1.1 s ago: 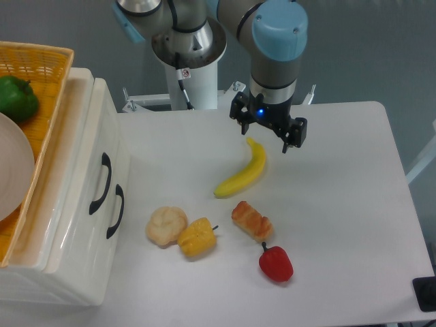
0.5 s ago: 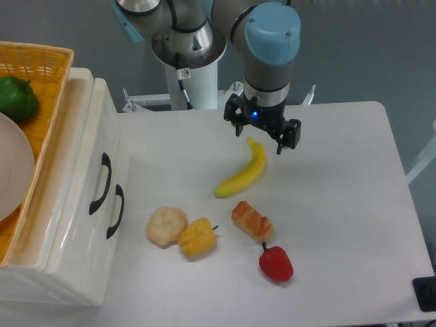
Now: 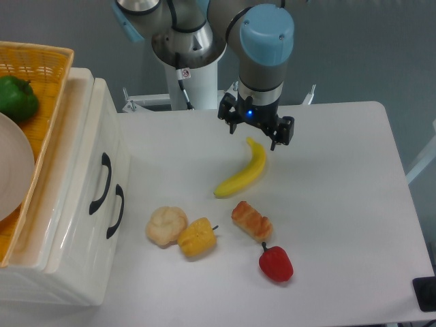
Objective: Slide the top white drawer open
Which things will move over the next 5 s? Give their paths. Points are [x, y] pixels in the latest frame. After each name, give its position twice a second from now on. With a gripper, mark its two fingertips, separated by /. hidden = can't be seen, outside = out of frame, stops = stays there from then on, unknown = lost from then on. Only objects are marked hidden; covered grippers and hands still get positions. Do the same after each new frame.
gripper: [272, 146]/[234, 131] [251, 151]/[210, 144] [230, 163]/[188, 158] [202, 172]/[160, 168] [173, 181]/[129, 177] [157, 185]/[113, 179] [151, 190]/[108, 184] [145, 190]/[102, 183] [141, 191]/[98, 183] [142, 192]/[99, 184] [146, 192]/[103, 185]

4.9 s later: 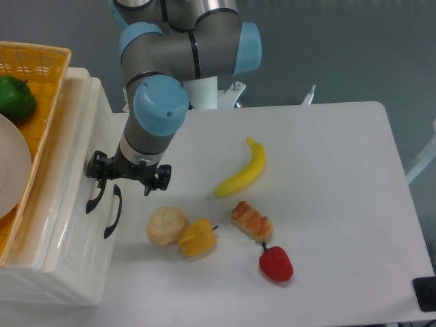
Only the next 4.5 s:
white drawer with black handle: [39, 185] [46, 185] [62, 185] [78, 185] [95, 185] [105, 185] stops
gripper: [143, 192]/[101, 185] [151, 192]/[109, 185] [168, 192]/[126, 187] [183, 193]/[141, 187] [201, 192]/[160, 186] [213, 191]/[172, 186] [217, 191]/[176, 186] [214, 192]/[174, 186] [215, 191]/[175, 185] [241, 192]/[199, 183]

